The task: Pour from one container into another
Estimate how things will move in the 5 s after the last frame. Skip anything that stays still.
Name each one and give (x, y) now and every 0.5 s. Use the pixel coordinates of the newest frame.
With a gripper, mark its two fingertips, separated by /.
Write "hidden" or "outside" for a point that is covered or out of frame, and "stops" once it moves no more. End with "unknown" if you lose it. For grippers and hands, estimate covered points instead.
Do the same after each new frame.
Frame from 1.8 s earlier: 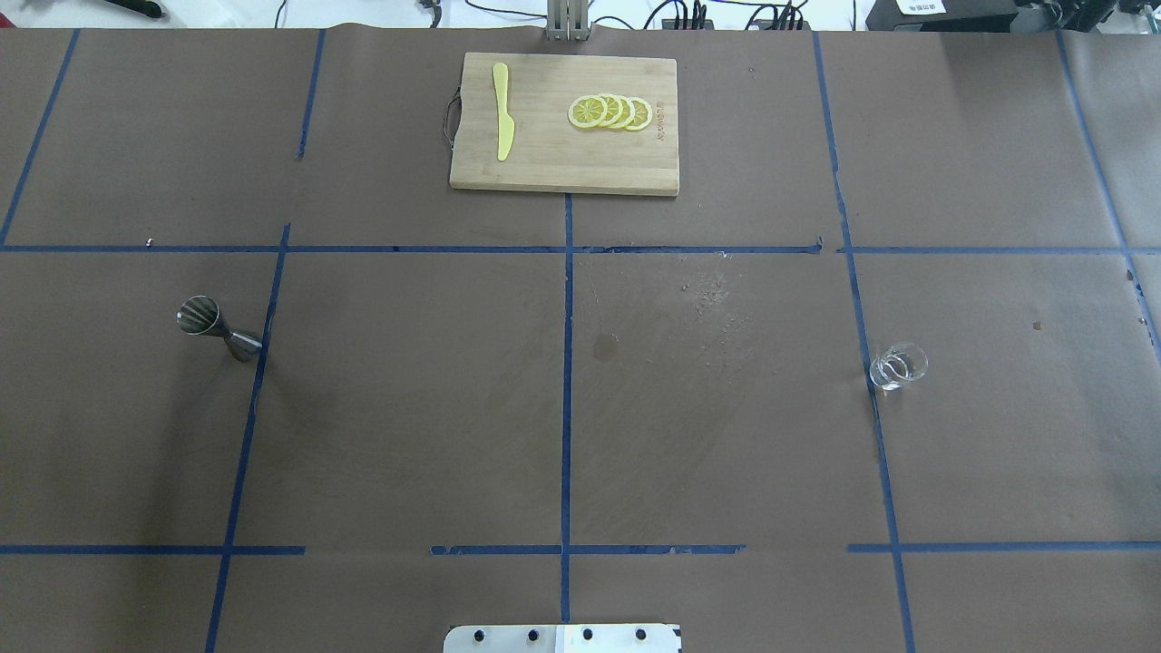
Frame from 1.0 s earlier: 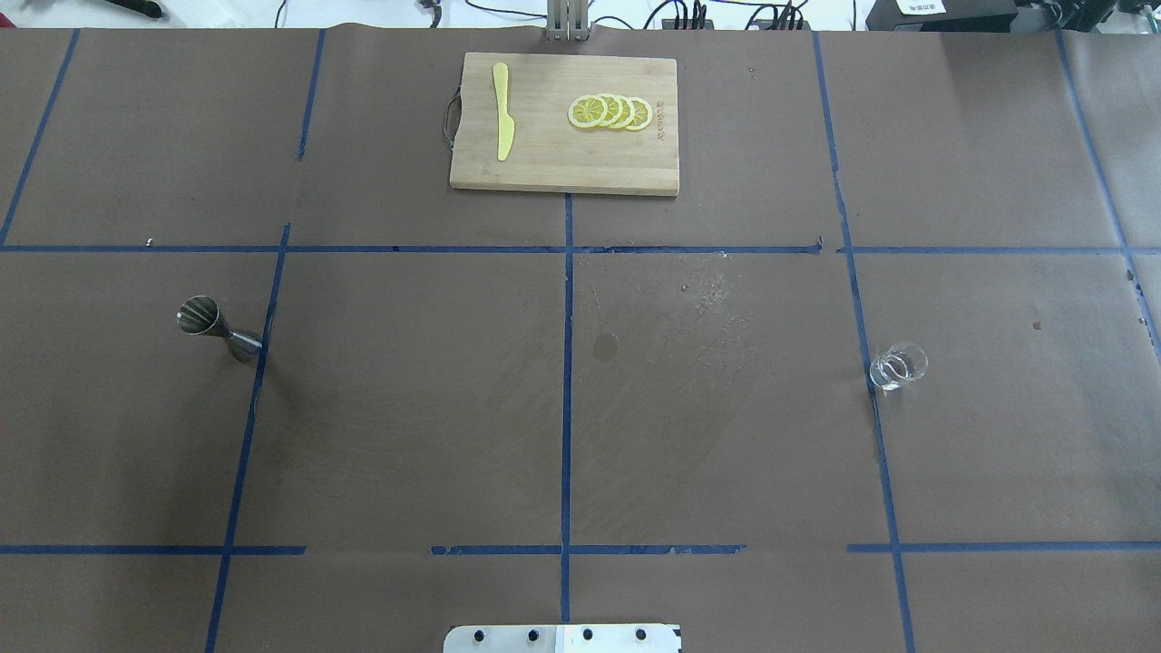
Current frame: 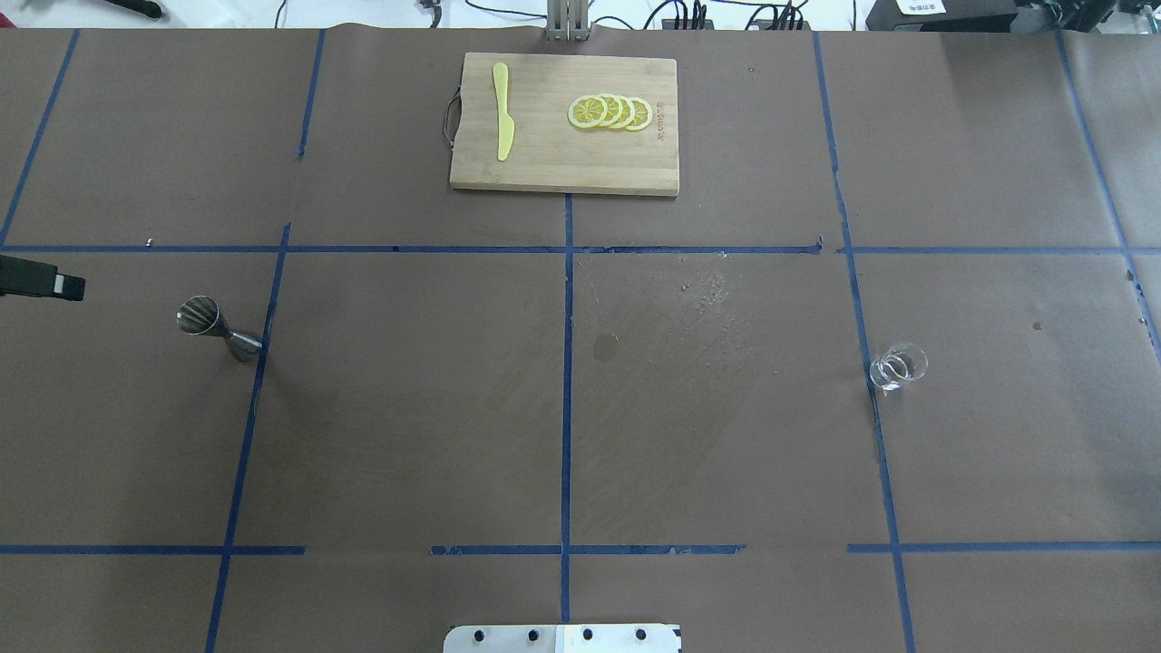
robot's left gripper: (13, 287)/(83, 292) (107, 331)/(176, 324) (136, 350)/(210, 347) (149, 344)/(223, 339) (185, 321)/(254, 315) (179, 305)/(243, 299) (191, 311)/(254, 303) (200, 322)/(254, 315) (196, 318)/(247, 311) (190, 316)/(242, 309) (201, 322)/(249, 316)

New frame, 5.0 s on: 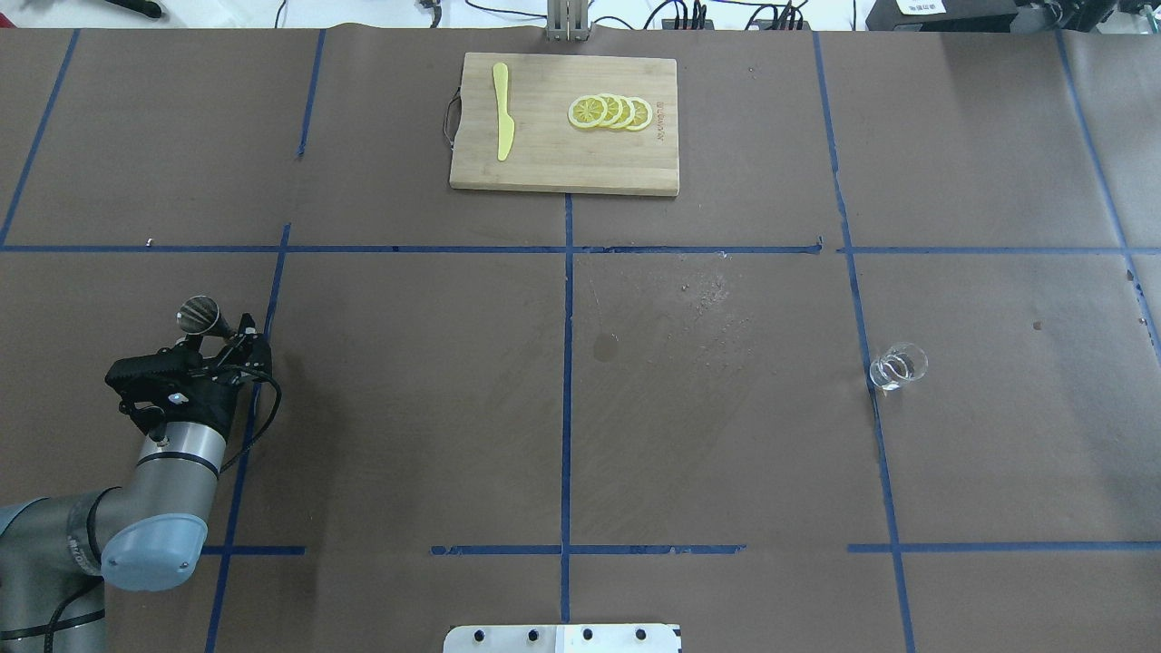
steel jigger: (220, 328) (220, 328) (220, 328) (220, 328) (220, 328) (220, 325) (223, 314) (226, 302) (264, 285) (299, 279) (327, 273)
robot's left gripper: (202, 323)/(250, 316) (210, 322)/(247, 317) (212, 321)/(246, 317) (215, 320)/(248, 316) (218, 318)/(248, 314) (218, 315)/(245, 311) (224, 310)/(240, 308) (233, 289)/(249, 286) (267, 272)/(285, 271) (321, 265)/(338, 266) (359, 250)/(376, 253)
robot's right gripper: outside outside outside outside outside outside outside outside outside (1080, 288)/(1150, 304) (996, 313)/(1065, 325)

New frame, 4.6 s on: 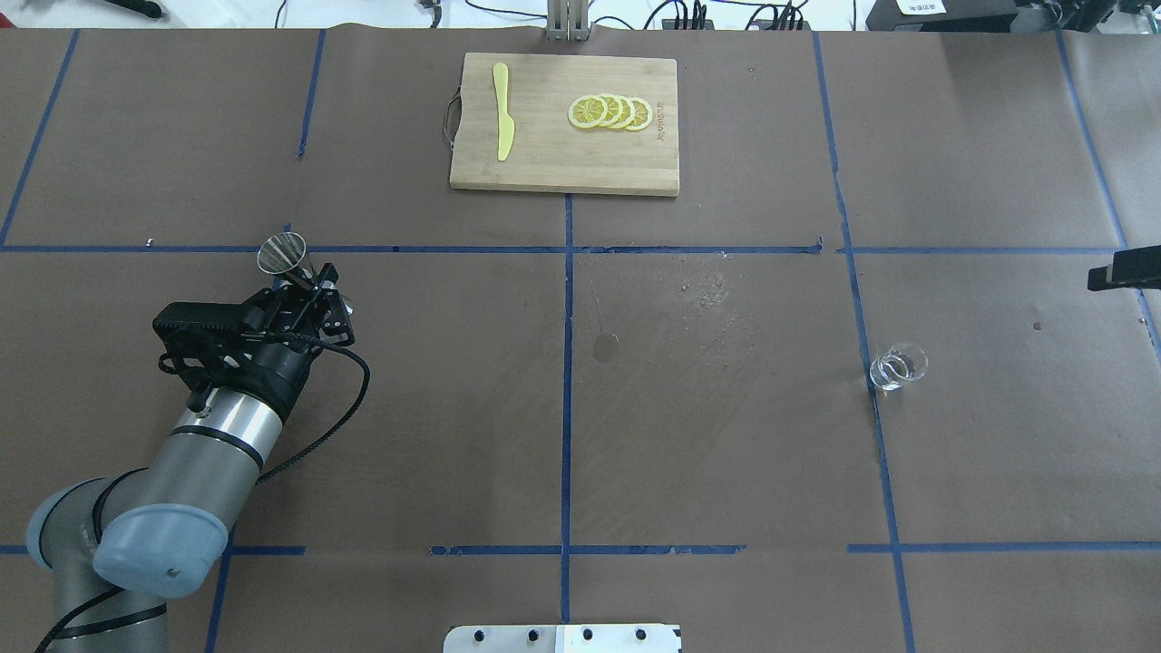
steel jigger: (307, 278) (333, 272) (359, 266) (372, 263) stops
robot's left gripper: (328, 262)/(345, 264) (368, 248)/(385, 252) (378, 249)/(396, 253) stops
robot's right gripper: (1066, 294)/(1136, 309) (975, 322)/(1043, 332) (908, 372)/(979, 374) (901, 379)/(971, 379) (884, 374)/(953, 373) (870, 376)/(938, 374) (856, 378)/(922, 375) (860, 372)/(926, 368) (860, 359)/(927, 356) (853, 358)/(920, 355) (851, 354)/(905, 351)

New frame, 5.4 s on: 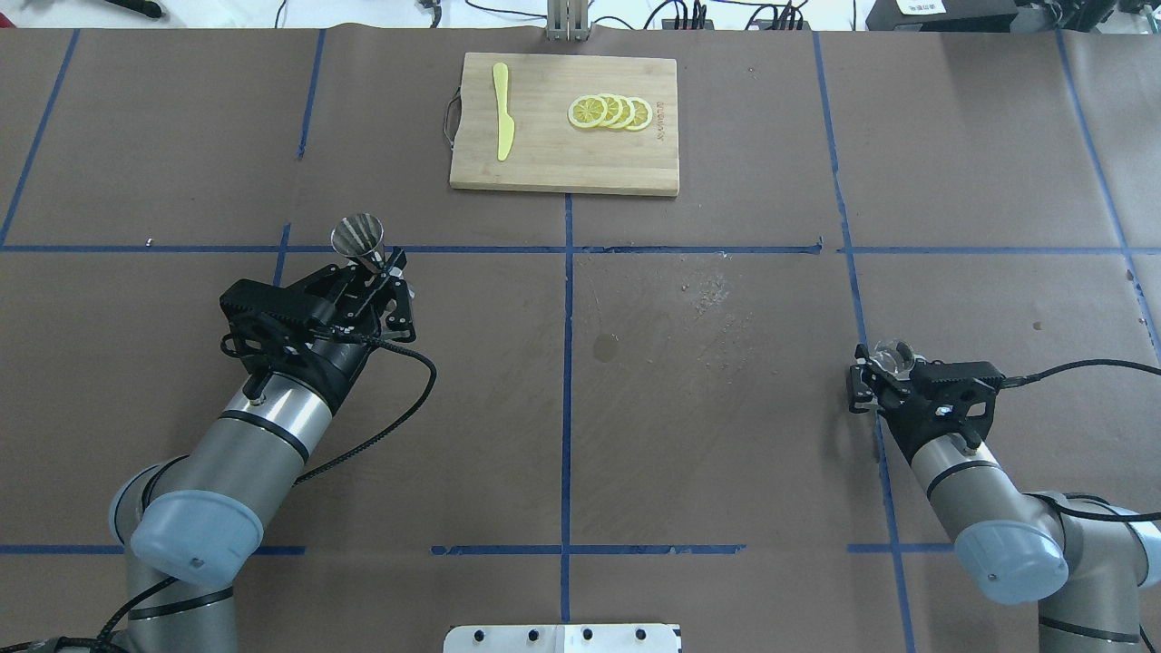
steel jigger: (377, 261) (412, 266) (447, 270) (486, 278) (529, 289) (569, 294) (606, 295) (633, 296) (640, 298) stops
small clear glass cup: (889, 366) (861, 330) (834, 293) (805, 269) (774, 260) (747, 248) (721, 233) (703, 222) (701, 220) stops
robot's left gripper: (383, 248)/(400, 252) (384, 250)/(402, 254) (443, 260)/(459, 266) (502, 271)/(518, 278) (544, 286)/(559, 294) (586, 292)/(601, 300) (616, 291)/(630, 300) (636, 296)/(650, 304) (648, 299)/(663, 307) stops
robot's right gripper: (856, 345)/(891, 344) (852, 310)/(889, 306) (806, 273)/(845, 258) (757, 266)/(794, 246) (738, 256)/(775, 231) (713, 247)/(750, 219) (692, 236)/(728, 206) (687, 224)/(723, 193) (689, 217)/(722, 183) stops

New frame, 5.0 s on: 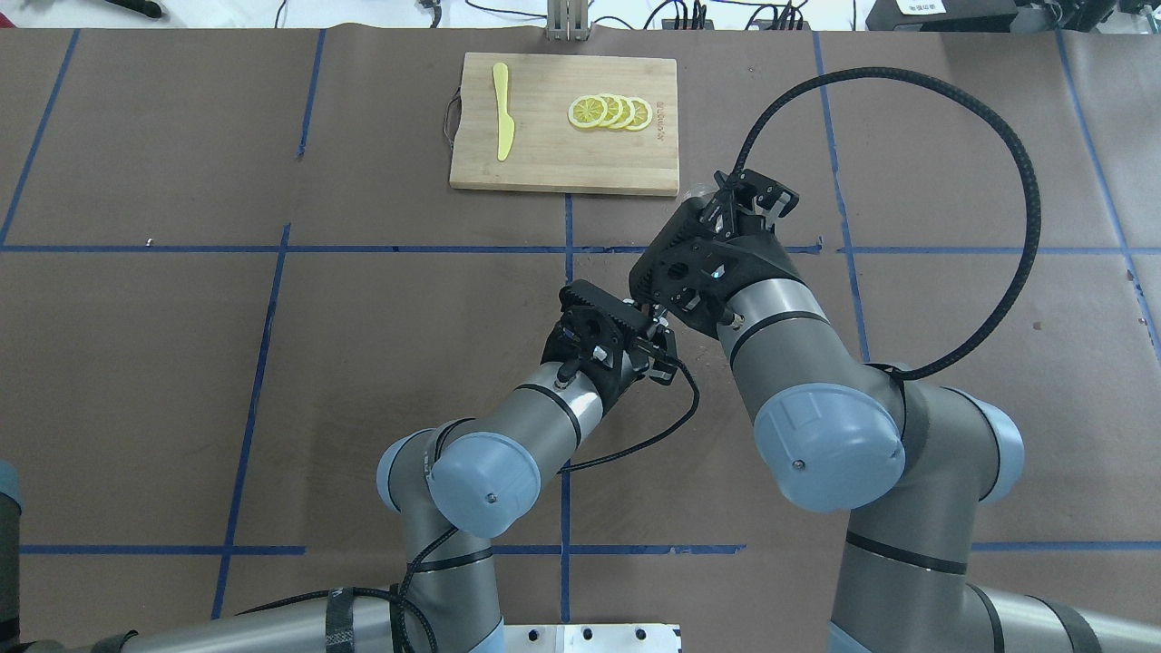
steel jigger: (648, 299) hidden hidden hidden hidden hidden hidden hidden hidden (644, 283) (629, 275)
small clear glass cup: (695, 218) (690, 218) (686, 223) (686, 225) (685, 220) (683, 215) (681, 211) (682, 210) (689, 204) (711, 184) (793, 135)
robot's left gripper: (651, 298)/(666, 307) (652, 298)/(667, 307) (652, 299)/(667, 307) (652, 298)/(667, 307) (652, 298)/(667, 307) (652, 298)/(667, 307) (652, 298)/(667, 307) (653, 297)/(667, 306) (653, 293)/(668, 301) (650, 283)/(665, 292) (635, 277)/(650, 285)
robot's right gripper: (688, 215)/(717, 178) (679, 223)/(704, 185) (678, 227)/(700, 188) (681, 225)/(701, 185) (682, 219)/(700, 179) (683, 213)/(701, 173) (681, 208)/(698, 168) (674, 209)/(697, 170) (674, 205)/(707, 170) (685, 182)/(730, 155) (761, 125)/(814, 108)

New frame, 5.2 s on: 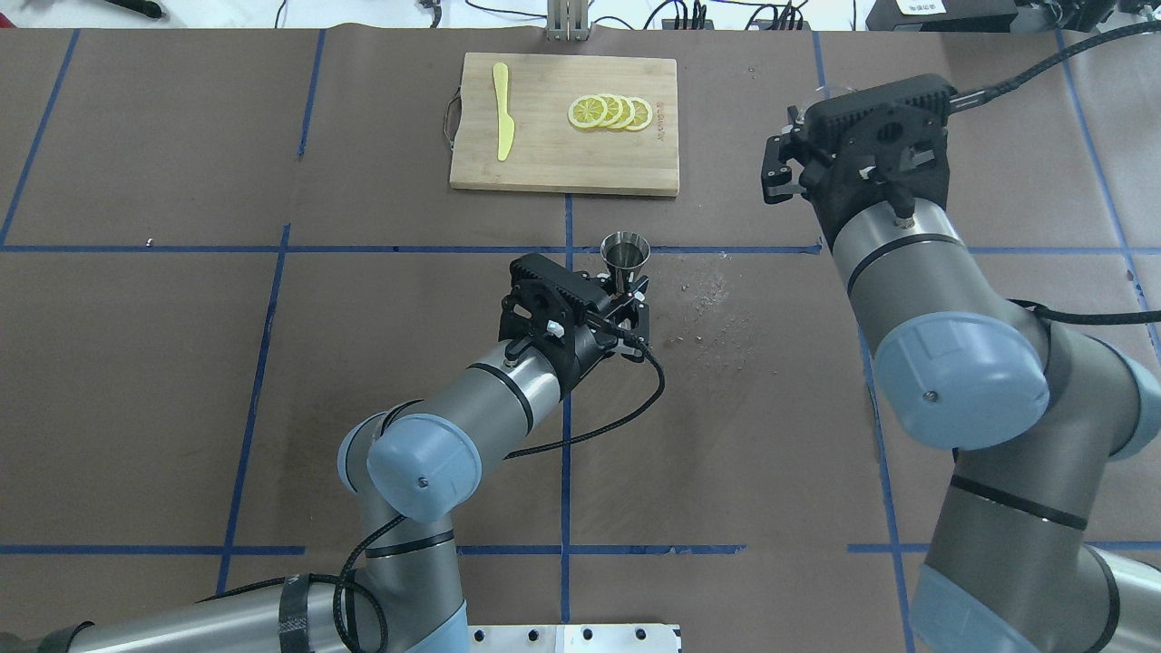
steel jigger: (622, 272) (542, 232) (447, 205) (309, 201) (183, 212) (164, 232) (172, 267) (194, 303) (216, 323) (223, 332) (225, 334)
small clear glass cup: (825, 116) (887, 133) (928, 158) (959, 182) (975, 214) (971, 261) (963, 290) (957, 309) (959, 320) stops
robot's left gripper: (629, 271)/(644, 280) (556, 227)/(571, 234) (421, 194)/(436, 198) (275, 197)/(290, 198) (181, 203)/(197, 201) (166, 221)/(182, 219) (175, 248)/(192, 246) (195, 286)/(211, 284) (221, 306)/(237, 305) (230, 314)/(245, 313) (228, 316)/(244, 315)
robot's right gripper: (794, 113)/(847, 100) (864, 125)/(916, 120) (912, 164)/(962, 163) (938, 176)/(983, 186) (939, 196)/(980, 208) (943, 240)/(982, 249) (920, 280)/(960, 285) (922, 292)/(962, 296) (926, 303)/(965, 309) stops

